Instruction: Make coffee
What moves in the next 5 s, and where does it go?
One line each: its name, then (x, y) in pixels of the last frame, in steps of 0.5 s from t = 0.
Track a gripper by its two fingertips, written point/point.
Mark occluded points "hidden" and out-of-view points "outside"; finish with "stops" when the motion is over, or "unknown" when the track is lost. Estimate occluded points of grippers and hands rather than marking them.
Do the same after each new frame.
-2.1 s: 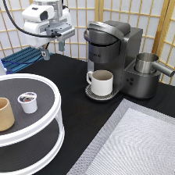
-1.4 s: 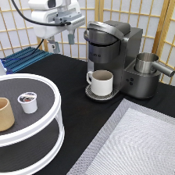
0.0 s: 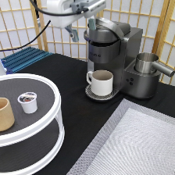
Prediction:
gray coffee machine lid with silver handle: (108, 31) (108, 26) (109, 22) (109, 19) stops

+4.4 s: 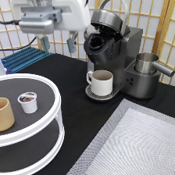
white coffee pod: (28, 103) (28, 103) (28, 103) (28, 103) (28, 103) (28, 103) (28, 103) (28, 103) (31, 95) (44, 74) (64, 50)
gripper: outside outside outside/(17, 1) (10, 2)/(9, 7) (17, 5)/(15, 10) (21, 12)/(19, 17) (23, 16)/(22, 22) (22, 16)/(21, 21) (20, 17)/(20, 17) outside outside

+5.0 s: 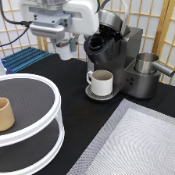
white coffee pod: (64, 50) (81, 37) (91, 24) (91, 28) (91, 31) (92, 34) (94, 36) (95, 38) (94, 41) (96, 42) (96, 42)
gripper: outside outside outside outside outside outside outside outside outside outside (110, 0)/(110, 1)

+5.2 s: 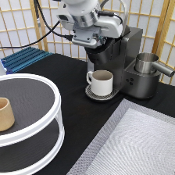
white coffee pod: (96, 41) (96, 41) (96, 40) (96, 40) (96, 40) (96, 40) (96, 40) (100, 41) (102, 42) stops
gray coffee machine lid with silver handle: (109, 20) (109, 20) (109, 21) (109, 21) (109, 21) (109, 21) (109, 21) (108, 25) (108, 28) stops
gripper: (111, 0)/(111, 0) (111, 1)/(113, 5) (100, 0)/(102, 5) outside outside outside outside outside outside outside outside

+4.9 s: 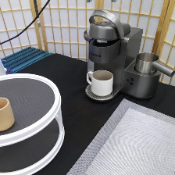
gray coffee machine lid with silver handle: (108, 28) (108, 28) (108, 29) (108, 32) (108, 33) stops
gripper: outside outside outside (106, 0)/(107, 7) (97, 13)/(98, 20) (91, 19)/(92, 26) outside outside outside outside outside

